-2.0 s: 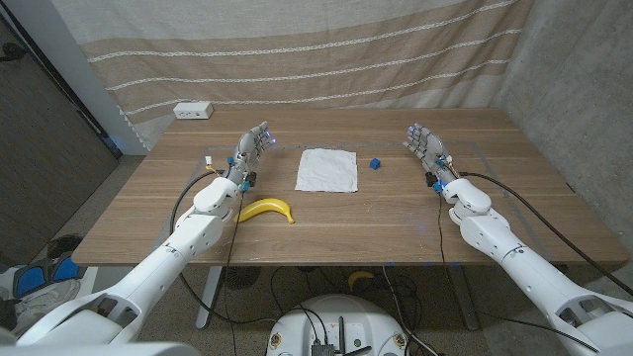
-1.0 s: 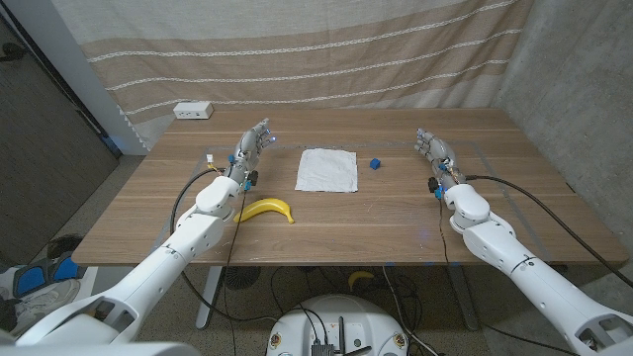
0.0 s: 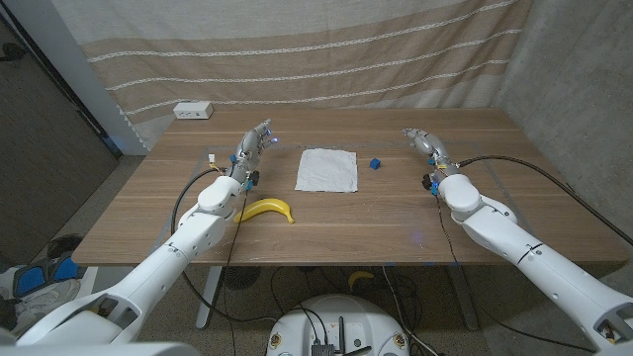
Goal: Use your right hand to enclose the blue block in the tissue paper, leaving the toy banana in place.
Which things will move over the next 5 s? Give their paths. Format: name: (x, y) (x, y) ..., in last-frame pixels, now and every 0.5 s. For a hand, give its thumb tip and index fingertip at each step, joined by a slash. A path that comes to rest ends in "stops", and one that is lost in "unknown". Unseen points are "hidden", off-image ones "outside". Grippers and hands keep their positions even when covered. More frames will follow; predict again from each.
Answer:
right robot hand: (410, 144)/(404, 132) (404, 145)/(398, 134) (397, 146)/(393, 137) (391, 147)/(388, 139) (384, 150)/(383, 144) (378, 155)/(380, 148) (375, 159)/(378, 151) (374, 163)/(377, 154) stops

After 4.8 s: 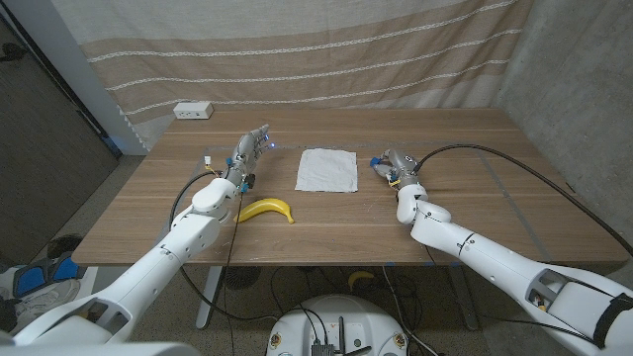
blue block: (375, 162) (370, 158) (366, 155) (359, 153) (351, 152) (343, 152) (336, 153) (332, 156) (330, 159) stops
right robot hand: (374, 166)/(380, 159) (369, 163)/(375, 155) (365, 160)/(371, 152) (359, 158)/(364, 150) (352, 158)/(355, 149) (345, 158)/(348, 149) (338, 159)/(341, 150) (333, 161)/(336, 152) (331, 163)/(334, 155) stops

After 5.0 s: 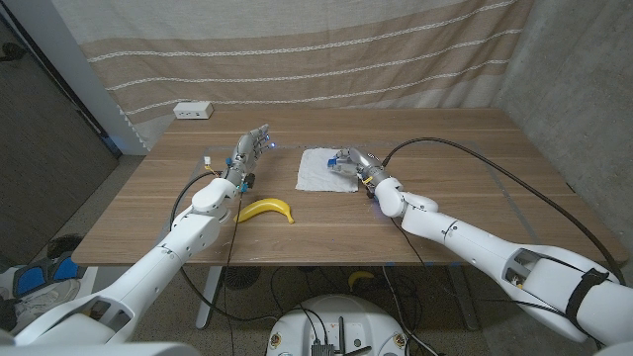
right robot hand: (331, 168)/(335, 158) (336, 159)/(340, 150) (342, 158)/(347, 149) (348, 157)/(355, 148) (352, 158)/(358, 150) (354, 160)/(360, 153) (355, 160)/(361, 154) (354, 158)/(359, 154) (347, 154)/(350, 150) (338, 150)/(340, 145) (328, 148)/(330, 143)

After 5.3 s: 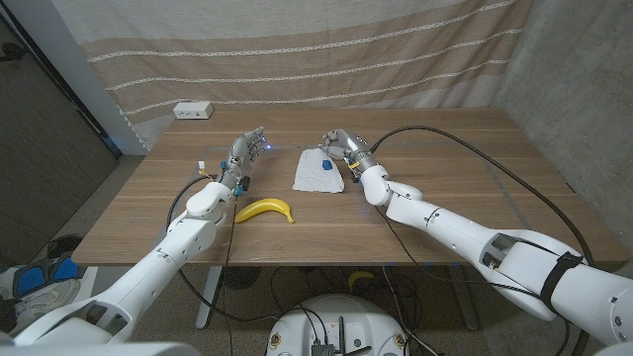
left robot hand: (254, 135)/(263, 128) (251, 137)/(261, 130) (249, 137)/(259, 130) (248, 136)/(258, 129) (249, 135)/(259, 128) (249, 135)/(260, 127) (249, 133)/(260, 125) (247, 132)/(259, 124) (245, 131)/(257, 123) (241, 131)/(254, 123) (238, 131)/(252, 123)
right robot hand: (322, 148)/(324, 143) (315, 146)/(318, 141) (311, 145)/(314, 141) (308, 146)/(311, 142) (305, 146)/(307, 142) (308, 147)/(309, 142) (308, 148)/(311, 142) (307, 152)/(311, 145) (308, 158)/(311, 150) (311, 167)/(311, 158) (315, 174)/(312, 164)

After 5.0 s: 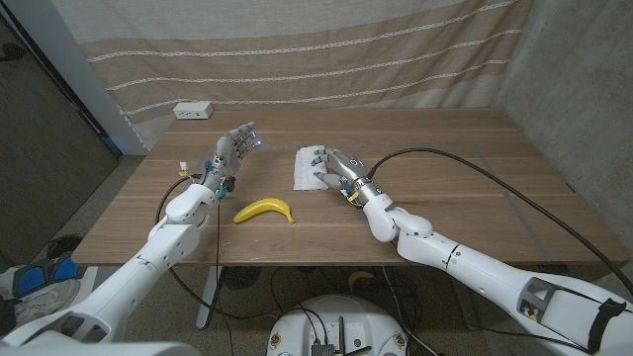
right robot hand: (315, 174)/(312, 164) (315, 180)/(311, 171) (317, 183)/(313, 173) (319, 185)/(315, 176) (320, 188)/(318, 178) (320, 184)/(319, 179) (318, 181)/(318, 176) (315, 170)/(316, 165) (314, 165)/(315, 160) (313, 161)/(314, 156) (313, 157)/(314, 153)

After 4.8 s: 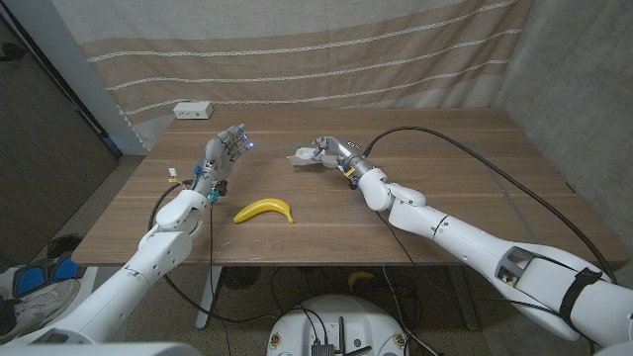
white tissue paper: (307, 157) (307, 158) (309, 160) (309, 163) (308, 162) (309, 162) (310, 162) (311, 161) (311, 162) (309, 177) (309, 181)
right robot hand: (313, 158)/(314, 154) (313, 155)/(314, 151) (315, 153)/(315, 149) (315, 152)/(314, 149) (314, 149)/(312, 146) (314, 148)/(312, 145) (315, 148)/(315, 144) (316, 149)/(318, 144) (315, 149)/(315, 144) (318, 146)/(315, 140) (319, 143)/(317, 135)

